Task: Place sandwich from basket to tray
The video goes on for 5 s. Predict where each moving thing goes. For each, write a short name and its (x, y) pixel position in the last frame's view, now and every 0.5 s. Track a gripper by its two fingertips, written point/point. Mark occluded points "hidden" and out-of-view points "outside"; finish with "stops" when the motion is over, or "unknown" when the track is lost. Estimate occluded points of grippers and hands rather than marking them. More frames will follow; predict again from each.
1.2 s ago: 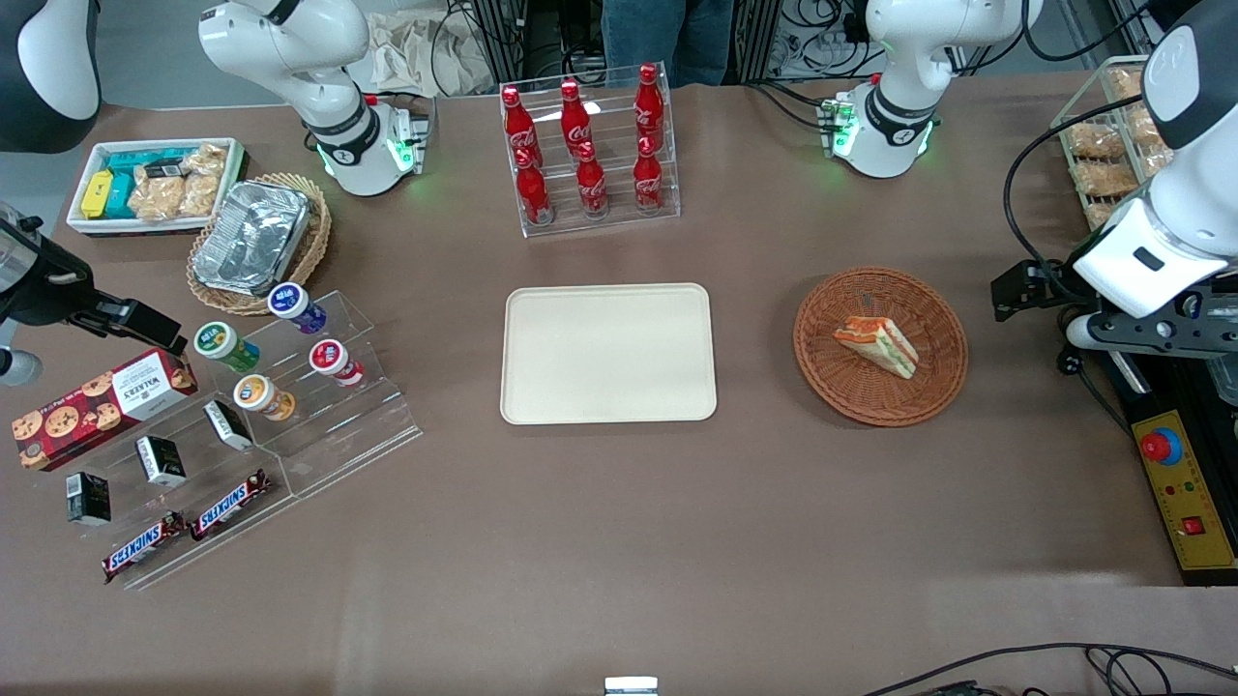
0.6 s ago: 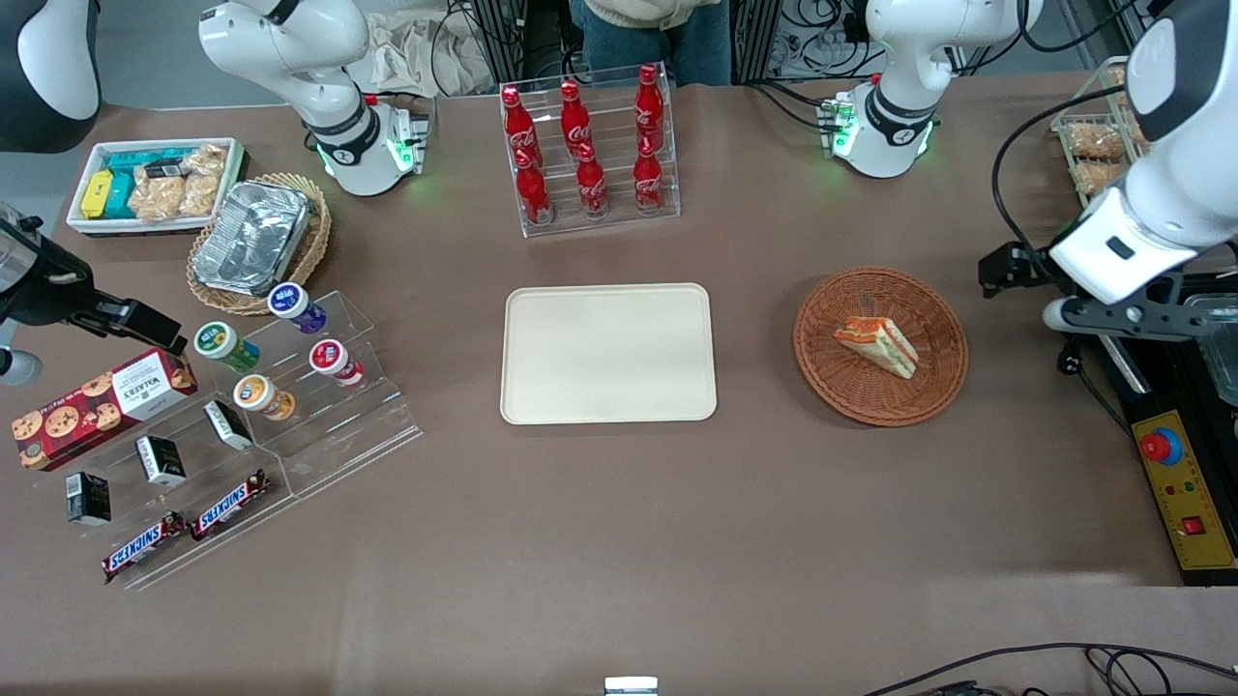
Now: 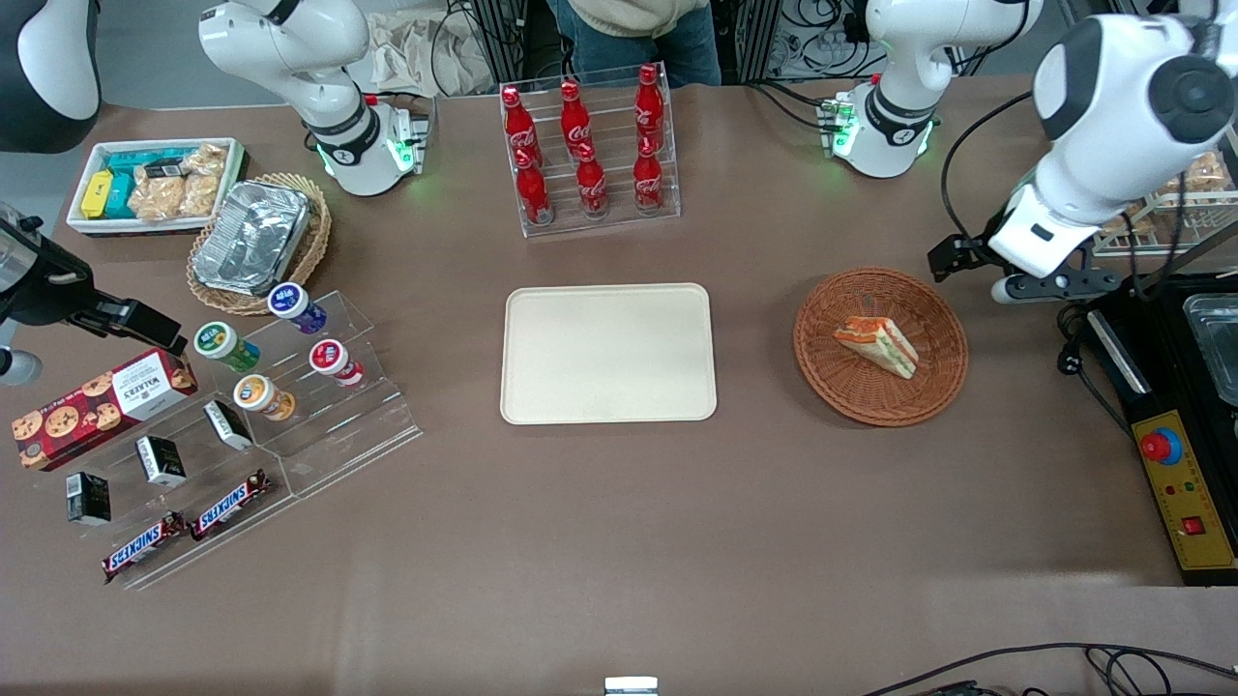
wrapped triangular sandwich: (878, 344) (878, 344) (878, 344) (878, 344) (878, 344) (878, 346) (901, 353) (948, 331) (904, 329) (849, 329) (762, 333)
gripper: (939, 277)/(1002, 272) (916, 306)/(963, 278) (886, 344)/(920, 308) (883, 351)/(913, 313) (873, 351)/(903, 313) (874, 344)/(887, 327) (902, 347)/(911, 337) (952, 319)/(961, 312) (936, 297)/(946, 293) (830, 292)/(841, 289) (750, 300)/(760, 299)

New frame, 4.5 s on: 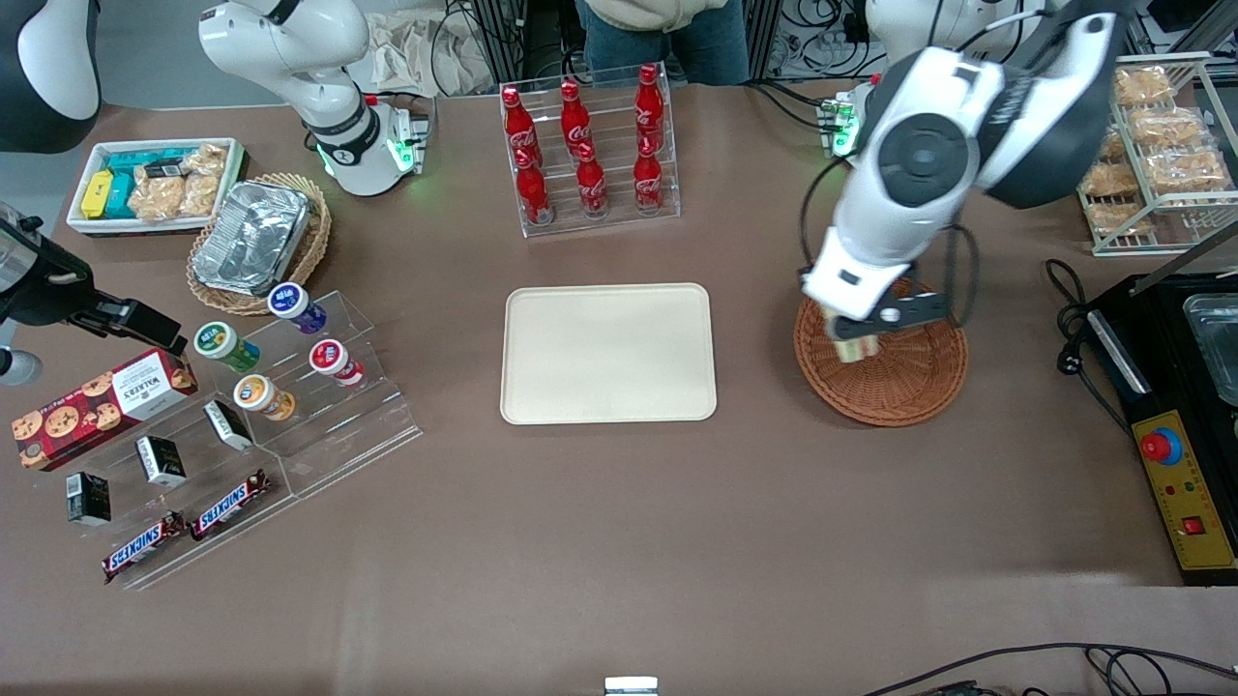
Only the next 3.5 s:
wrapped triangular sandwich: (855, 329) (768, 333) (692, 339) (681, 354) stops
gripper: (838, 291)/(848, 288) (755, 299)/(766, 298) (679, 310)/(688, 310) (674, 332)/(683, 332) (682, 340)/(718, 340) (813, 354)/(878, 358) (959, 345)/(1030, 355) (989, 324)/(1064, 334)

